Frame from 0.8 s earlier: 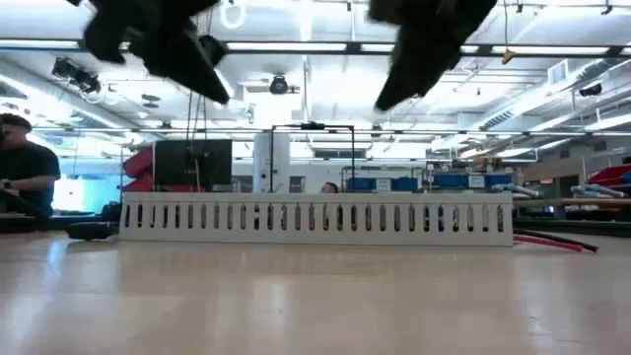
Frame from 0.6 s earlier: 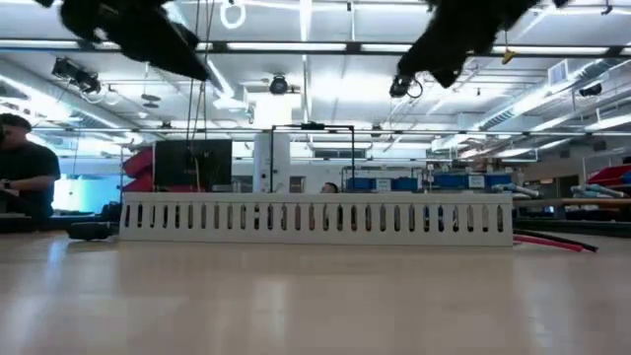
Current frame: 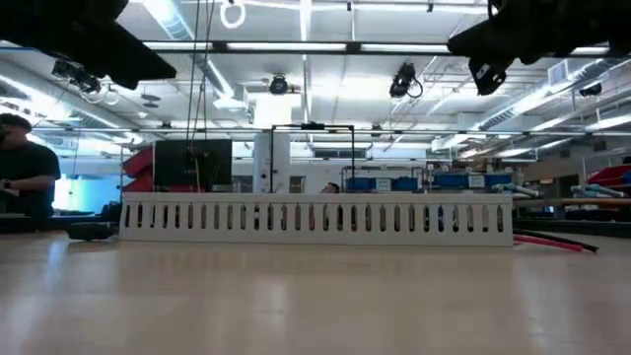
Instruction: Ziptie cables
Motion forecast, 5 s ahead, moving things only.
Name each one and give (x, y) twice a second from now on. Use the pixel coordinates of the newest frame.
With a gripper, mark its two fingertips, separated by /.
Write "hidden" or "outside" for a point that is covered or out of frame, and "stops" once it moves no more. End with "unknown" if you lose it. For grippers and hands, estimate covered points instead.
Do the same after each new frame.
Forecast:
left gripper: (175, 74)/(131, 89) (164, 64)/(117, 84) (168, 95)/(115, 107) (157, 86)/(124, 112) (147, 77)/(133, 116) stops
right gripper: (448, 45)/(483, 95) (453, 75)/(488, 126) (451, 89)/(491, 135) (457, 102)/(500, 145) (463, 114)/(510, 155) stops

